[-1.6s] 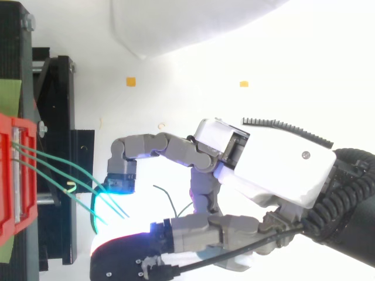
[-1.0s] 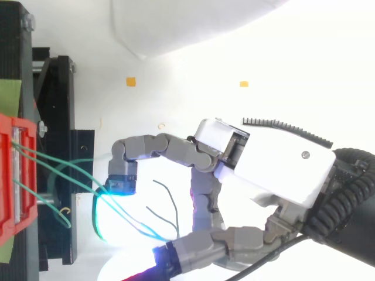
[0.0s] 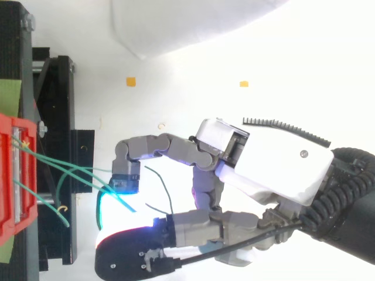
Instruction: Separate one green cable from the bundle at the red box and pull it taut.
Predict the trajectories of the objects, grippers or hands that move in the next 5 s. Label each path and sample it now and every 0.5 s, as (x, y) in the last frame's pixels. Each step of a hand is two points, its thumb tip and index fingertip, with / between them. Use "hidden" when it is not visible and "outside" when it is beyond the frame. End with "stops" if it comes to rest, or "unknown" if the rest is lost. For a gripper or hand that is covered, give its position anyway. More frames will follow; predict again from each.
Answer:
green cable: (111, 190) (111, 189) (111, 188) (111, 187) (111, 184) (111, 183) (111, 183) (111, 182) (110, 180) (109, 176) (110, 171)
green cable: (107, 192) (106, 191) (106, 190) (105, 190) (105, 187) (106, 187) (106, 187) (106, 186) (105, 185) (105, 182) (107, 178)
green cable: (62, 199) (65, 200) (69, 201) (72, 203) (78, 204) (86, 207) (89, 207) (85, 207) stops
robot hand: (100, 244)/(116, 240) (99, 238)/(116, 238) (98, 233)/(117, 237) (97, 228)/(117, 235) (96, 222)/(118, 233) (99, 240)/(119, 236) (100, 245)/(120, 237) (98, 229)/(120, 233) (96, 214)/(120, 226) (96, 207)/(122, 220) (96, 209)/(123, 220)

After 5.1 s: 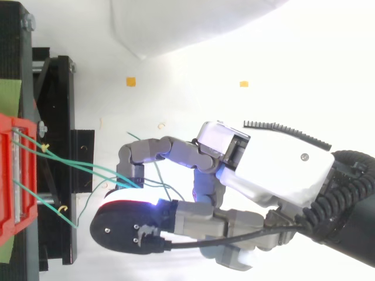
green cable: (110, 171) (117, 160) (120, 154) (120, 140) (129, 120) (135, 114) (120, 134) (117, 122) (120, 134) (120, 151) (119, 175)
green cable: (107, 178) (112, 167) (115, 160) (117, 147) (124, 122) (129, 112) (117, 132) (114, 124) (117, 132) (117, 150) (114, 174)
robot hand: (96, 211)/(123, 221) (106, 228)/(130, 219) (116, 234)/(137, 213) (132, 212)/(153, 186) (147, 168)/(174, 131) (155, 149)/(180, 107) (149, 150)/(171, 124) (171, 126)/(189, 104) (153, 148)/(174, 122) (152, 182)/(171, 148) (155, 222)/(172, 189)

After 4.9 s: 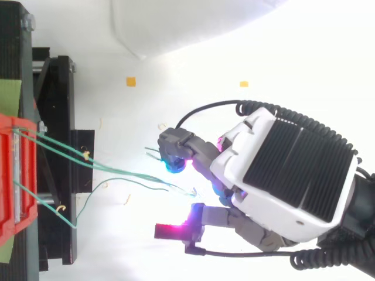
green cable: (120, 173) (116, 182) (114, 184) (117, 176) (115, 174) (113, 167) (112, 161) (112, 160) (112, 162) (108, 170) (108, 174)
green cable: (114, 172) (111, 181) (110, 185) (112, 178) (111, 177) (109, 173) (108, 170) (108, 169) (108, 171) (104, 179) (103, 185)
robot hand: (157, 219)/(173, 185) (146, 237)/(164, 204) (145, 239)/(162, 208) (150, 229)/(167, 197) (145, 226)/(163, 195) (141, 215)/(159, 185) (138, 206)/(157, 177) (137, 202)/(156, 174) (135, 205)/(155, 179) (129, 217)/(149, 198) (128, 221)/(149, 201)

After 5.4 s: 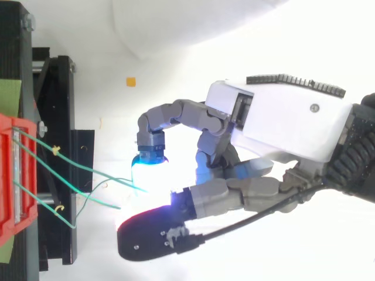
green cable: (108, 177) (108, 177) (109, 177) (110, 176) (111, 174) (112, 172) (112, 171) (116, 180) (121, 188) (127, 180) (141, 168)
green cable: (97, 201) (87, 186) (81, 176) (86, 180) (82, 178) (80, 177) (80, 177) (80, 176) (79, 176) stops
robot hand: (120, 227)/(149, 203) (121, 221)/(149, 201) (121, 214)/(150, 200) (122, 208)/(151, 200) (128, 213)/(153, 200) (129, 213)/(153, 199) (129, 212)/(153, 199) (144, 221)/(166, 207) (163, 230)/(182, 216) (180, 227)/(199, 213) (213, 211)/(230, 199)

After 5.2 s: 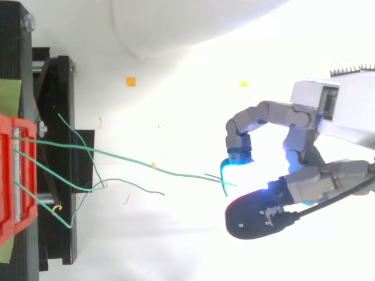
green cable: (146, 165) (150, 165) (146, 165) (132, 170) (130, 173) stops
robot hand: (227, 207)/(242, 196) (234, 205)/(247, 194) (228, 210)/(240, 198) (205, 226)/(215, 212) (202, 228)/(212, 215) (200, 223)/(211, 215) stops

